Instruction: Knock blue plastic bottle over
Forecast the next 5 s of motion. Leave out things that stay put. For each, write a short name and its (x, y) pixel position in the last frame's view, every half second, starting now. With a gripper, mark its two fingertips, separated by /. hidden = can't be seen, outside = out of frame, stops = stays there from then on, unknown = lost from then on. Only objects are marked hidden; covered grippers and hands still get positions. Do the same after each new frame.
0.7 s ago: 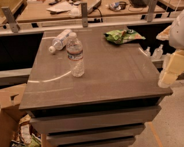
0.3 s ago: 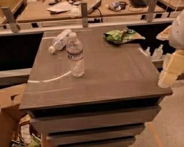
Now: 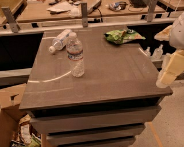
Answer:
robot gripper: (156, 37)/(159, 86) (157, 45)/(161, 95) (145, 49)/(151, 102) (129, 52)/(137, 106) (119, 59)/(125, 109) (109, 65)/(112, 111) (93, 79)/(95, 103) (77, 90)/(77, 93) (64, 88)/(64, 91) (56, 80)/(56, 83) (56, 69)/(56, 72)

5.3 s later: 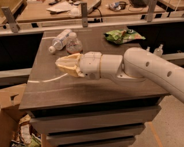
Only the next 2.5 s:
clear water bottle with red-edged label: (75, 56) (77, 54) (75, 52) (76, 52) (78, 54) (76, 54)
bluish plastic bottle with white label: (61, 40) (61, 40) (61, 40) (59, 40) (57, 39) (56, 38)
robot gripper: (57, 61)/(57, 64) (68, 56)/(68, 59) (74, 56)/(74, 58) (76, 55)/(76, 57) (79, 53)/(79, 55) (82, 52)/(82, 54)

